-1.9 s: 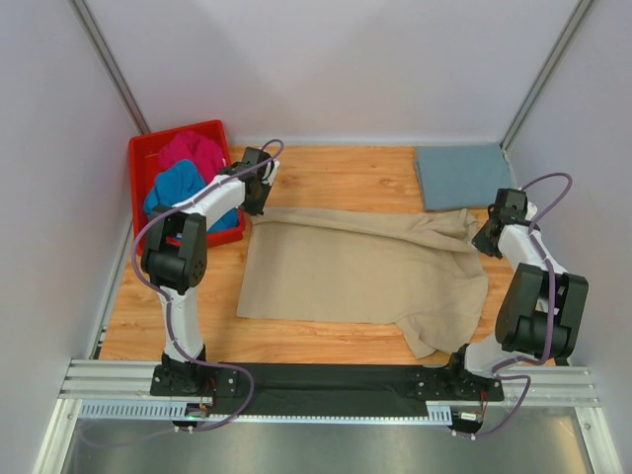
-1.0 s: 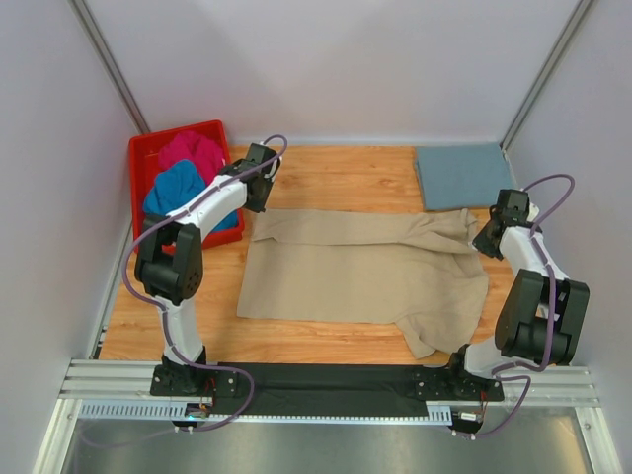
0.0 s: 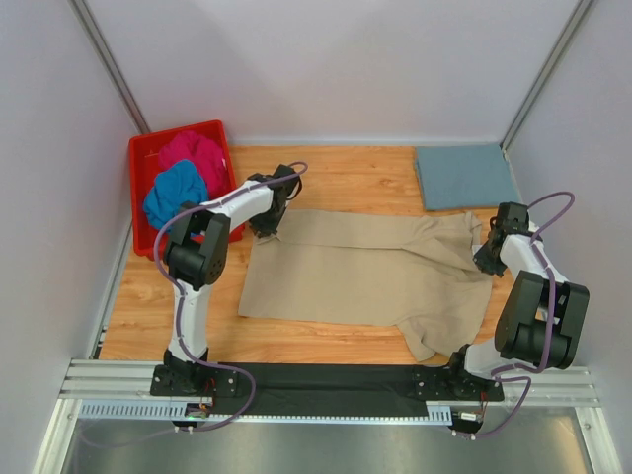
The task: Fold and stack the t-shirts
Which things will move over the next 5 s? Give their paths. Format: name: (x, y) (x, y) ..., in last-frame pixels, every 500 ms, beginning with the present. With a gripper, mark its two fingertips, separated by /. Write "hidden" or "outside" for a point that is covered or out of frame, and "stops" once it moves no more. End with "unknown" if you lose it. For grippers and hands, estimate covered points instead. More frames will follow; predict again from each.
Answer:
robot's left gripper: (257, 234)/(258, 235) (258, 213)/(261, 214) (260, 238)/(261, 239) (261, 230)/(264, 231) (257, 237)/(264, 236) (261, 243)/(267, 243) (259, 239)/(262, 239) (264, 233)/(269, 232) (286, 232)/(293, 232) (289, 240)/(295, 240) (288, 240)/(295, 240)
robot's right gripper: (483, 270)/(483, 270) (484, 274)/(484, 274) (486, 274)/(486, 274) (488, 275)/(488, 275) (487, 275)/(487, 275) (489, 275)/(489, 275) (491, 278)/(491, 278) (492, 268)/(498, 273) (472, 234)/(483, 243) (445, 241)/(457, 249) (433, 251)/(445, 258)

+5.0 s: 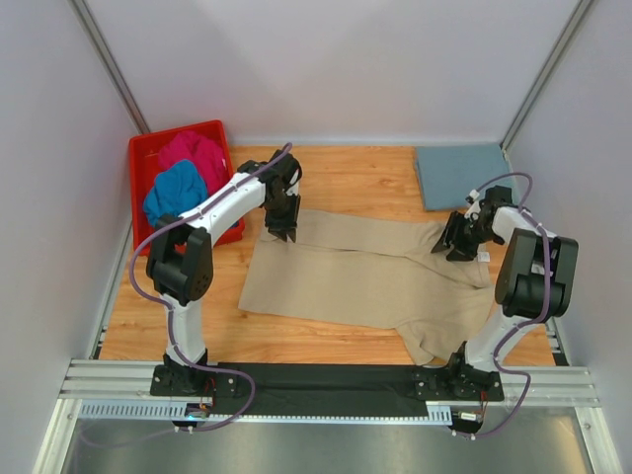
robot's left gripper: (288, 240)/(295, 240) (291, 237)/(298, 237) (329, 245)/(336, 244) (369, 252)/(377, 249) (405, 269)/(415, 266) (418, 285)/(428, 282) (419, 285)/(429, 282) (422, 286)/(431, 283) (423, 284)/(429, 282) stops
robot's right gripper: (433, 251)/(445, 258) (433, 264)/(440, 267) (448, 257)/(457, 263) (427, 266)/(437, 272) (466, 262)/(474, 267) (485, 265)/(493, 273) (480, 268)/(487, 275) (476, 274)/(483, 281) (476, 277)/(482, 283) (479, 281)/(479, 281) (478, 278)/(484, 284)

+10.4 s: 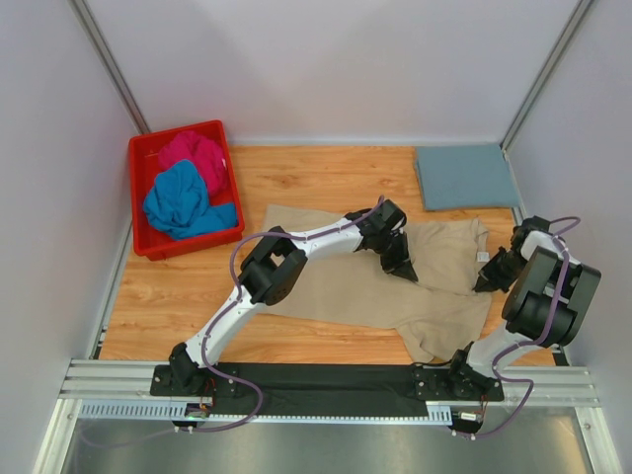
robot's left gripper: (417, 280)/(417, 280) (421, 275)/(421, 275) (413, 279)/(413, 279) (407, 282)/(407, 282) (402, 284)/(404, 283) (372, 235)/(380, 233) (316, 218)/(323, 216) (308, 214)/(314, 212) (304, 214)/(311, 211) (303, 209)/(310, 205) (295, 193)/(304, 188)
robot's right gripper: (475, 289)/(475, 289) (484, 281)/(484, 281) (488, 287)/(488, 287) (483, 301)/(483, 301) (479, 311)/(480, 312) (484, 251)/(492, 260) (477, 232)/(486, 240) (478, 226)/(484, 232) (488, 228)/(488, 228) (492, 223)/(494, 224) (500, 237)/(509, 250)

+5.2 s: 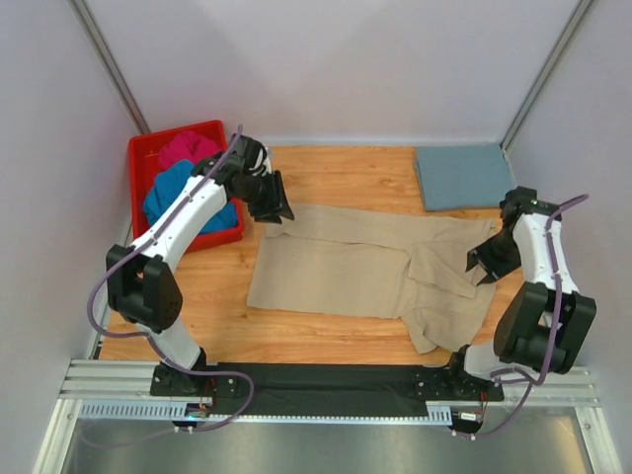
robot's left gripper: (283, 221)/(293, 217) (269, 271)/(280, 267) (255, 281)/(265, 276) (249, 280)/(260, 276) (257, 286)/(267, 281) (251, 288)/(262, 283) (249, 306)/(260, 300) (254, 300)/(254, 300) (255, 282)/(255, 282) (248, 312)/(257, 307) (253, 305)/(253, 305)
robot's right gripper: (471, 273)/(480, 284) (459, 303)/(468, 313) (458, 310)/(466, 317) (465, 303)/(477, 316) (454, 333)/(465, 351) (453, 327)/(461, 346) (457, 333)/(457, 334) (462, 331)/(462, 331) (471, 306)/(471, 306) (460, 318)/(460, 318) (459, 318)/(459, 318)

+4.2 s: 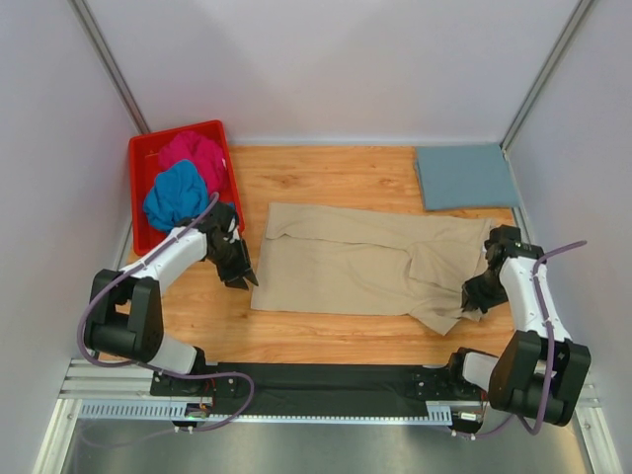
tan t-shirt: (377, 266) (378, 266) (378, 266) (379, 255) (379, 249) (378, 248) (378, 248) (378, 248) (378, 248) (374, 249) (370, 250)
robot's left gripper: (249, 288)/(257, 284) (248, 311)/(257, 307) (254, 300)/(254, 300) (259, 264)/(259, 264) (263, 243)/(263, 243) (261, 240)/(261, 240) (259, 229)/(269, 225) (278, 259)/(288, 256) (269, 265)/(279, 264) (261, 267)/(271, 267) (267, 254)/(279, 253)
robot's right gripper: (465, 310)/(465, 310) (460, 318)/(460, 318) (459, 319)/(459, 319) (468, 286)/(468, 286) (468, 266)/(468, 266) (466, 258)/(466, 258) (463, 251)/(465, 252) (456, 240)/(468, 253) (469, 268)/(481, 281) (488, 270)/(502, 281) (459, 215)/(475, 228)

